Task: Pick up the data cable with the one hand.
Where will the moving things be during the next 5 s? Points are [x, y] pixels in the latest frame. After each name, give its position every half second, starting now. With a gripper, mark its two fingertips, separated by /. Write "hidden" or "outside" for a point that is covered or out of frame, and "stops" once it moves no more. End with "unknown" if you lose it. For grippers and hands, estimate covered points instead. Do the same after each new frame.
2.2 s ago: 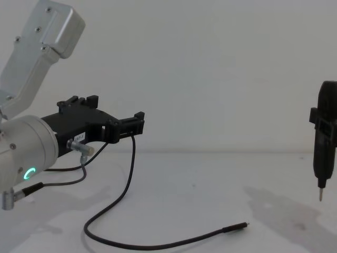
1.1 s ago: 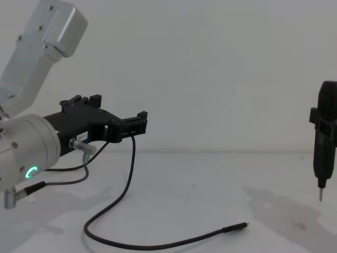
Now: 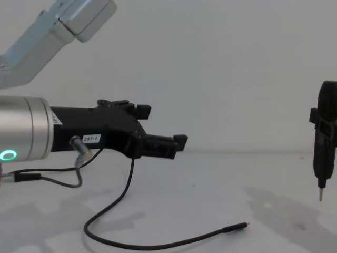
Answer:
left gripper: [147, 111]/[184, 141] [155, 136]/[184, 173] [162, 161]/[184, 204] [168, 181]/[186, 229] [171, 195]/[192, 243] [171, 205]/[194, 249] [179, 211]/[200, 248] [180, 214]/[200, 246] [182, 216]/[200, 245] [184, 218]/[199, 243] [184, 219]/[197, 241]

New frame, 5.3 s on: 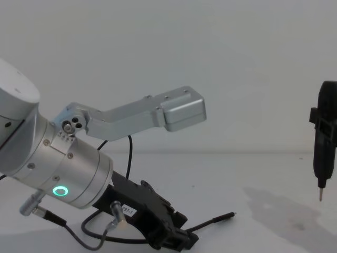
black data cable: [120, 193] [120, 189] [120, 186] [123, 177] [128, 169] [130, 164] [131, 162] stops
black test pen: [325, 136] [325, 136] [326, 134] [323, 103] [317, 74] [306, 59] [295, 58] [284, 59] [283, 61] [283, 64] [282, 67]
left gripper: [185, 220]/[196, 240] [184, 225]/[189, 233] [184, 222]/[188, 228] [192, 191]/[196, 196] [200, 165]/[203, 171] [204, 152]/[207, 158] [205, 149]/[208, 155] stops
right gripper: [313, 116]/[322, 113] [313, 116]/[322, 113] [313, 114]/[323, 112] [312, 81]/[322, 80] [307, 50]/[316, 52] [297, 35]/[307, 38] [286, 33]/[296, 36] [276, 34]/[285, 37] [275, 38]/[284, 40] [274, 41]/[283, 43] [273, 44]/[282, 46]

